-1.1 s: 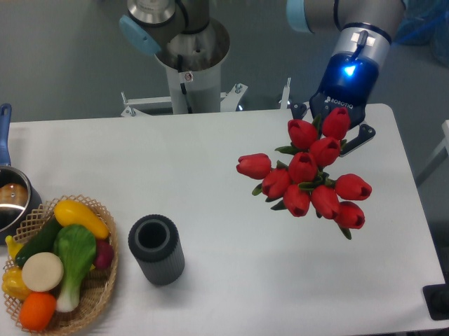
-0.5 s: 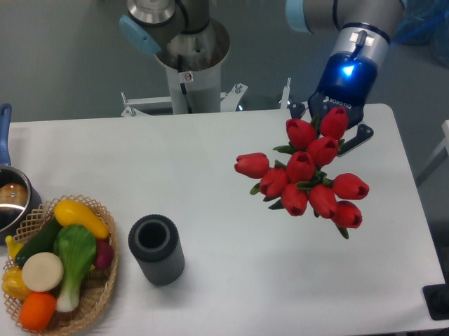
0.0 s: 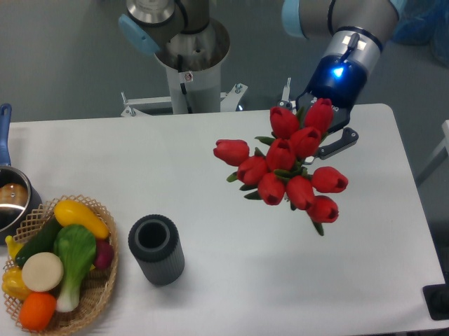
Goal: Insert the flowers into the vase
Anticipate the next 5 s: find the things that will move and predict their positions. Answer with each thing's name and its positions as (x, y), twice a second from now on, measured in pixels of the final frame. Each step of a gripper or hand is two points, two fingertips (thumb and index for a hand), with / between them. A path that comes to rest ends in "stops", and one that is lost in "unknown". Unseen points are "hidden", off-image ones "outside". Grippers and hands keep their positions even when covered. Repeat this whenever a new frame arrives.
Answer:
red tulip bouquet: (286, 165) (234, 168) (184, 144) (171, 148) (157, 153) (140, 169) (133, 182) (134, 195) (135, 202) (137, 210) (135, 216)
gripper: (290, 174)/(287, 173) (250, 183)/(247, 181) (195, 175)/(193, 173) (171, 170)/(169, 168) (166, 185)/(165, 183) (151, 199)/(149, 197) (145, 205)/(144, 203) (145, 215)/(143, 212) (146, 220)/(145, 217) (149, 225)/(147, 222) (149, 230)/(148, 227)

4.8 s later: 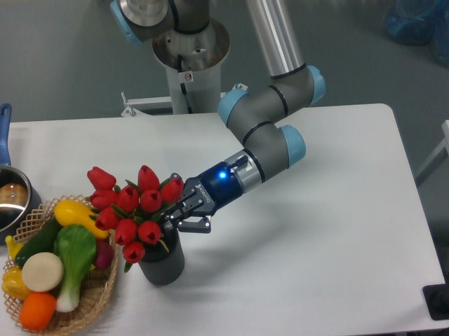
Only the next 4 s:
red tulip bouquet: (136, 216) (135, 217) (135, 219) (134, 224) (128, 230) (128, 230) (128, 230) (128, 229) (140, 215)
dark gray ribbed vase: (156, 250) (156, 250) (156, 250) (156, 250) (156, 249) (156, 249) (156, 249) (157, 247) (165, 235)
human hand: outside outside outside outside outside outside (142, 335)/(136, 317) (157, 325)/(155, 282) (152, 334)/(145, 296)
gripper: (150, 230)/(148, 227) (149, 230)/(147, 227) (149, 231)/(147, 227) (152, 236)/(147, 227) (160, 241)/(146, 218) (196, 236)/(169, 201) (275, 213)/(240, 188) (357, 144)/(310, 136) (378, 104)/(336, 98)

